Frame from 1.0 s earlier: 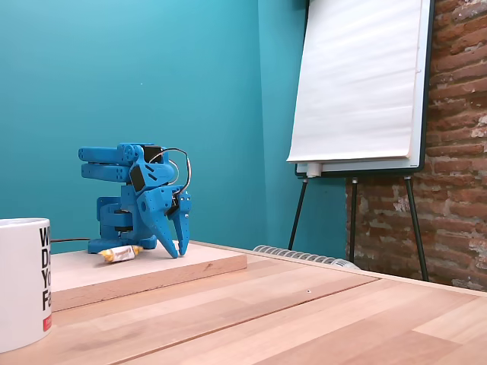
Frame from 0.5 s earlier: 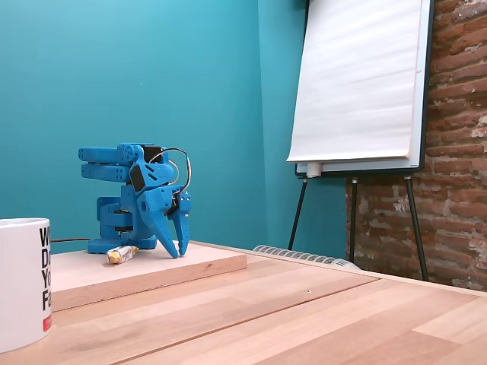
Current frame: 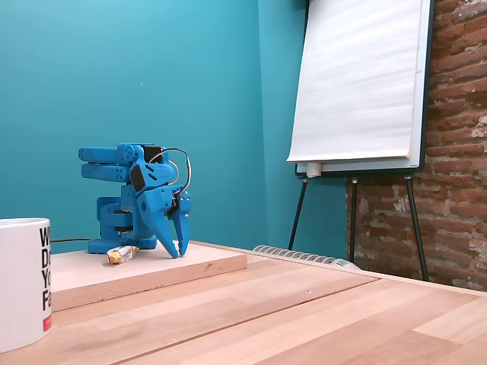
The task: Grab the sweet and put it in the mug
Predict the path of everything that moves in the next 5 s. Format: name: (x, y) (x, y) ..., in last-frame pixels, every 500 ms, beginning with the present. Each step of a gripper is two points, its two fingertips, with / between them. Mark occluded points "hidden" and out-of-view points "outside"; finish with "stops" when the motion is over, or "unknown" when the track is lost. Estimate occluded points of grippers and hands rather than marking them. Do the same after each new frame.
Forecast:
blue robot gripper: (176, 257)/(182, 255) (176, 257)/(182, 255) (180, 248)/(187, 245) (190, 185)/(197, 180) (164, 213)/(171, 211) (154, 196)/(163, 194) (132, 201)/(141, 200) (107, 211)/(116, 211) (106, 226)/(120, 227) (105, 237)/(139, 232) (104, 250)/(142, 248)

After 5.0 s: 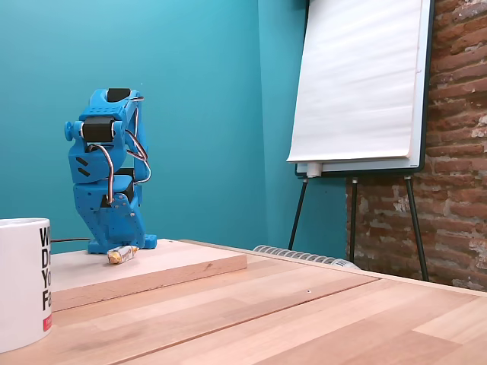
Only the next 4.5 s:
white and gold wrapped sweet: (122, 254) (122, 254) (119, 254) (107, 246) (86, 196) (36, 172) (1, 195) hidden hidden hidden
blue robot gripper: (104, 250)/(142, 248) (105, 252)/(142, 249) (103, 259)/(137, 259) (99, 249)/(116, 251) (73, 195)/(93, 199) (26, 163)/(41, 168) (0, 182)/(2, 186) (23, 193)/(29, 197) (125, 225)/(134, 223) (173, 255)/(180, 252)

